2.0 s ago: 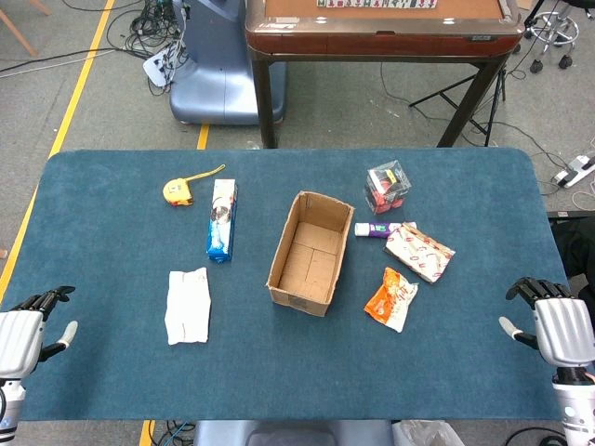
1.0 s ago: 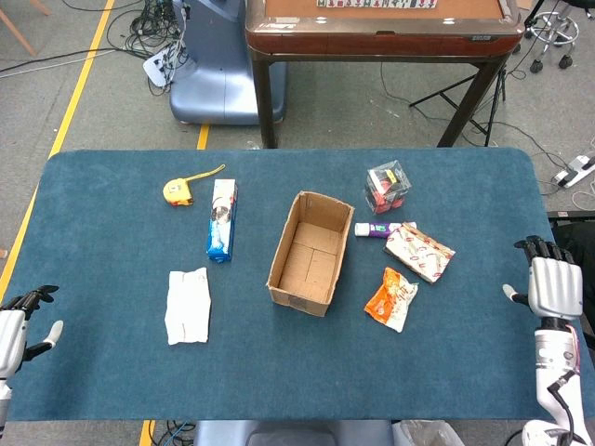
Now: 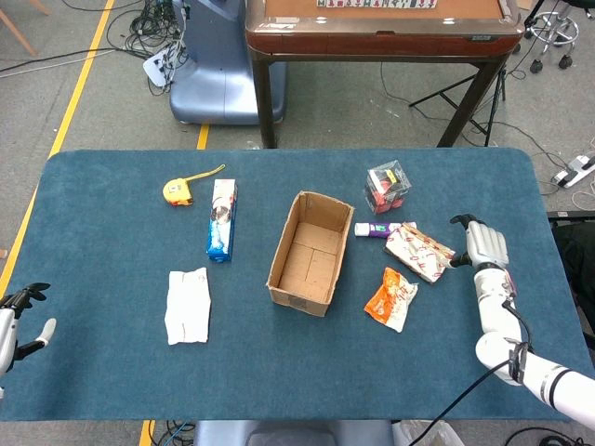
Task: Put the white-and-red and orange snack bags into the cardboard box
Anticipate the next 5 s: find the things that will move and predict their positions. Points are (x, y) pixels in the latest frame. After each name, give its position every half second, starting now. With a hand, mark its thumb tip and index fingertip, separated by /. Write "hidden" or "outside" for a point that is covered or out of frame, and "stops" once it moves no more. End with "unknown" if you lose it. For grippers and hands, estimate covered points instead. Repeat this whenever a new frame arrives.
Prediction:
white-and-red snack bag: (419, 252) (419, 252) (419, 252) (416, 250) (410, 245) (391, 232) (377, 228) (366, 220) (357, 213) (339, 210) (329, 212)
left robot hand: (53, 320)/(50, 285) (49, 319)/(45, 284) (45, 319)/(41, 284) (43, 318)/(38, 283) (44, 318)/(39, 284) (47, 319)/(44, 284) (46, 319)/(41, 284) (43, 318)/(38, 283) (39, 318)/(34, 284) (34, 317)/(28, 284) (32, 316)/(25, 282)
right robot hand: (443, 263)/(451, 221) (432, 268)/(433, 228) (421, 271)/(421, 231) (414, 267)/(415, 229) (410, 261)/(409, 223) (398, 253)/(393, 206) (385, 248)/(377, 200) (377, 240)/(355, 200) (363, 230)/(338, 203) (341, 229)/(318, 207) (326, 230)/(303, 205)

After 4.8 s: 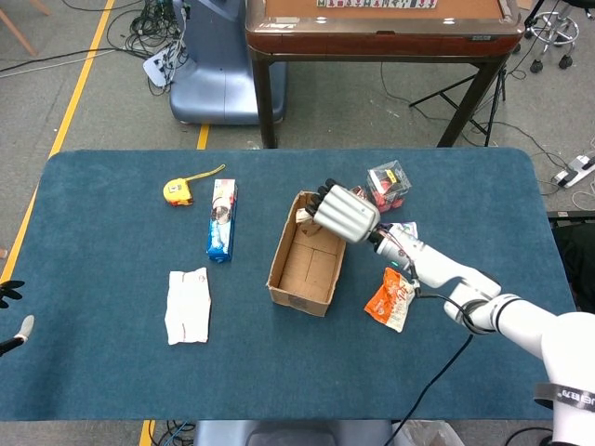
white-and-red snack bag: (330, 210) (328, 215) (319, 243) (312, 265) stops
orange snack bag: (391, 299) (391, 299) (391, 299) (391, 299) (391, 299) (391, 299) (391, 299) (391, 299) (391, 300) (380, 287) (355, 259)
left robot hand: (32, 316)/(25, 282) (33, 316)/(26, 282) (36, 317)/(30, 283) (39, 318)/(34, 284) (41, 317)/(37, 283) (43, 317)/(38, 283) (41, 317)/(36, 283) stops
right robot hand: (330, 230)/(308, 209) (321, 230)/(297, 198) (357, 248)/(332, 215) (394, 270)/(368, 237) (430, 307)/(404, 272) (448, 316)/(418, 281) (426, 311)/(398, 276) (407, 309)/(381, 276) (398, 309)/(378, 282) (386, 296)/(370, 269) (363, 269)/(346, 239)

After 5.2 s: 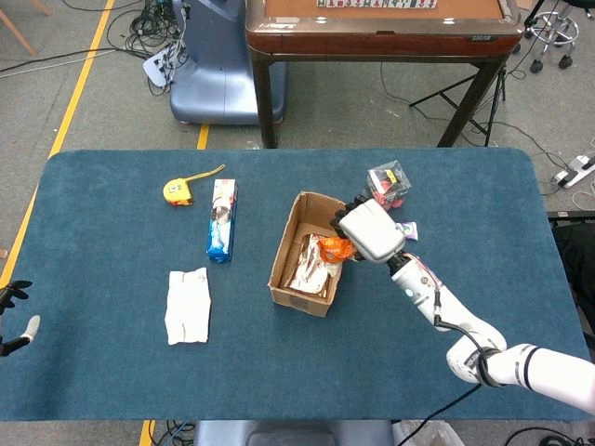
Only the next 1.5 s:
orange snack bag: (343, 247) (311, 243) (304, 253) (303, 259)
right robot hand: (351, 257)/(334, 227) (325, 250)/(304, 215) (336, 244)/(311, 205) (400, 250)/(383, 204)

